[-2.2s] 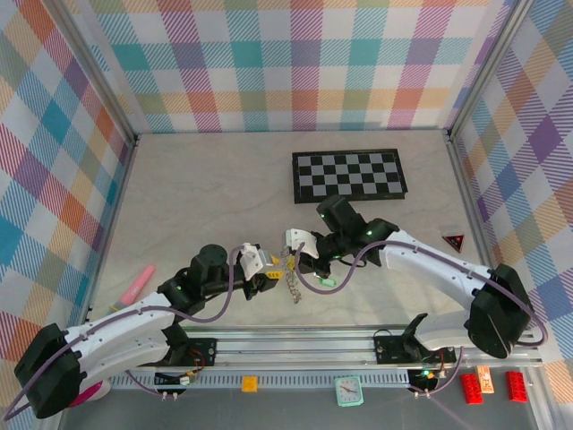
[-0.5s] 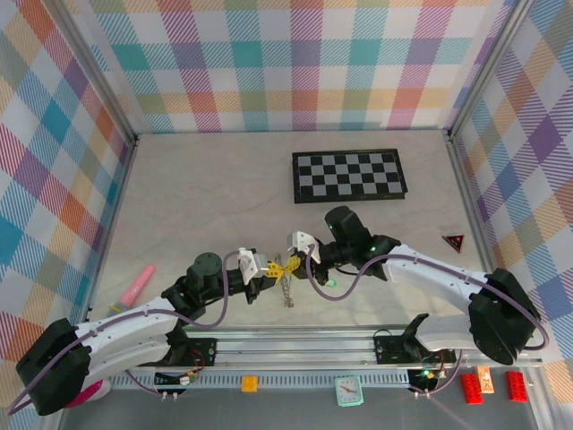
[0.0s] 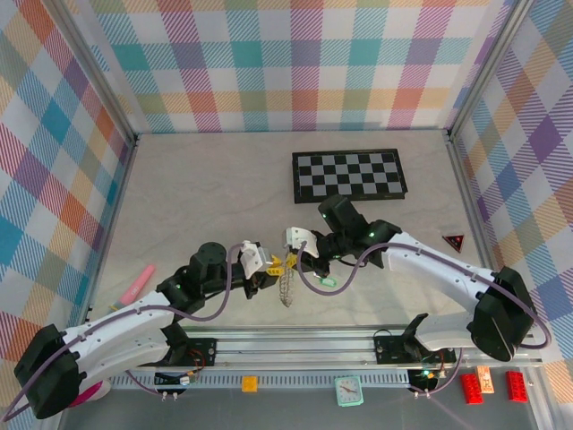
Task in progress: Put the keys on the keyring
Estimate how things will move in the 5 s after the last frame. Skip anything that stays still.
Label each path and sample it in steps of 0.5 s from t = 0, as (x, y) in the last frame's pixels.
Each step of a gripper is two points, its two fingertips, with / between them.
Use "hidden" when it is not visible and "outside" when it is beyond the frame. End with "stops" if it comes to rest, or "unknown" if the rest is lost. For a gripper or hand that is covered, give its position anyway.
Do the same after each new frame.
robot's right gripper: (287, 266)/(287, 265) (288, 271)/(287, 268) (292, 274)/(292, 264) (287, 271)/(287, 268) (289, 268)/(289, 267) (288, 271)/(288, 268) (295, 281)/(296, 271) (289, 274)/(289, 268) (291, 271)/(291, 270) (291, 275)/(291, 275) (289, 277)/(289, 276)

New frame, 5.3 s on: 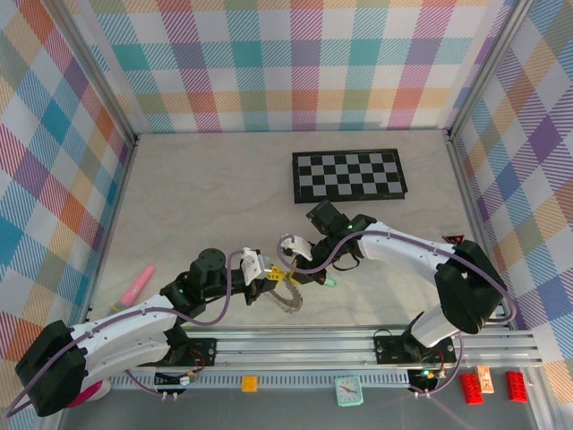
metal disc with small keyrings: (282, 288) (287, 282) (286, 282) (284, 282) (289, 280) (292, 268) (280, 261) (262, 257) (259, 256) (266, 255) (265, 256)
robot's left gripper: (284, 275)/(284, 275) (285, 271)/(285, 271) (283, 268)/(283, 268) (282, 273)/(282, 273) (282, 272)/(283, 273) (261, 244)/(271, 260) (191, 225)/(214, 231) (171, 230)/(201, 231) (200, 238)/(228, 239) (202, 249)/(232, 246) (206, 252)/(236, 246)
robot's right gripper: (291, 279)/(291, 278) (297, 268)/(297, 267) (297, 268)/(297, 268) (294, 275)/(294, 275) (298, 263)/(298, 263) (305, 254)/(305, 254) (258, 255)/(258, 254) (262, 247)/(262, 247) (295, 242)/(297, 236) (299, 240)/(307, 234) (281, 273)/(290, 268)

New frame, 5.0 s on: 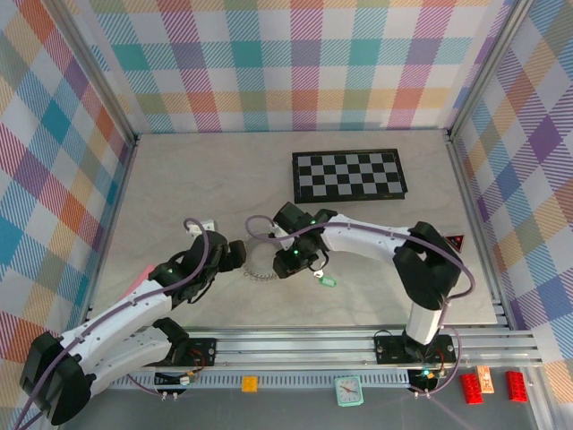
metal disc with small keyrings: (265, 256) (264, 256) (264, 256) (263, 256) (263, 256) (265, 255) (270, 254) (279, 261) (285, 266) stops
robot's left gripper: (207, 252)/(236, 246) (206, 253)/(235, 246) (199, 249)/(227, 240) (197, 252)/(225, 242) (197, 252)/(225, 242) (195, 250)/(223, 242) (236, 228)/(249, 231) (265, 235)/(272, 242) (275, 248)/(278, 254) (279, 252)/(282, 259) (282, 255)/(284, 260)
robot's right gripper: (281, 273)/(289, 268) (277, 270)/(283, 266) (276, 272)/(282, 268) (279, 272)/(283, 270) (282, 271)/(283, 270) (281, 265)/(281, 264) (280, 254)/(281, 254) (285, 248)/(286, 247) (287, 251)/(287, 251) (286, 255)/(286, 255) (285, 256)/(285, 256)

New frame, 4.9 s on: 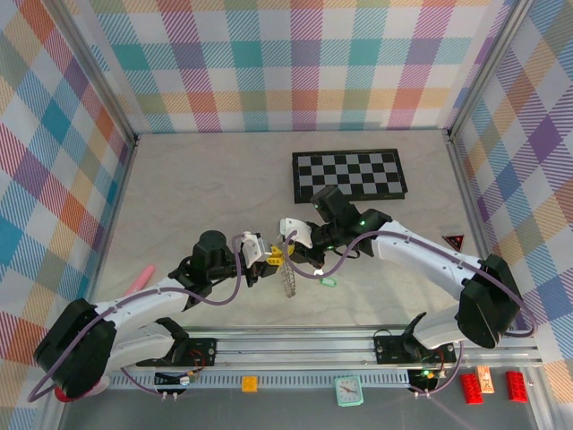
robot's right gripper: (285, 256)/(285, 256) (284, 259)/(284, 258) (292, 268)/(292, 257) (295, 266)/(295, 255) (295, 264)/(296, 253) (290, 261)/(290, 251) (287, 257)/(287, 257) (286, 257)/(286, 256) (286, 262)/(286, 261) (286, 260)/(286, 259) (307, 254)/(313, 247)

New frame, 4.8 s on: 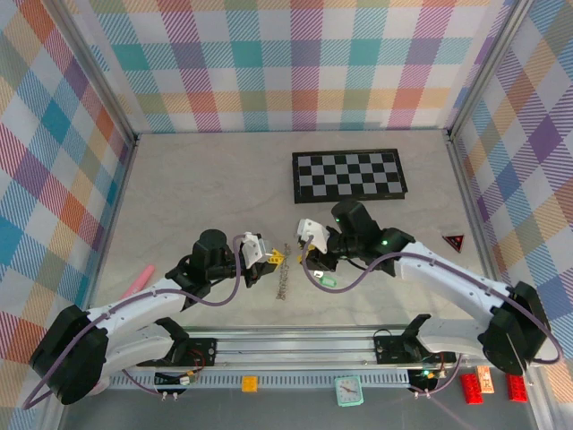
key with green tag: (325, 276) (325, 276) (325, 276) (325, 276) (324, 278) (324, 279) (324, 278) (321, 274) (307, 266) (292, 258) (285, 253)
robot's right gripper: (298, 258)/(301, 248) (321, 275)/(331, 272) (314, 277)/(325, 275) (313, 279)/(323, 275) (319, 278)/(324, 276) (319, 276)/(322, 275) (320, 277)/(322, 276) (321, 265)/(321, 265) (295, 255)/(296, 254) (290, 259)/(290, 259) (285, 254)/(285, 253)

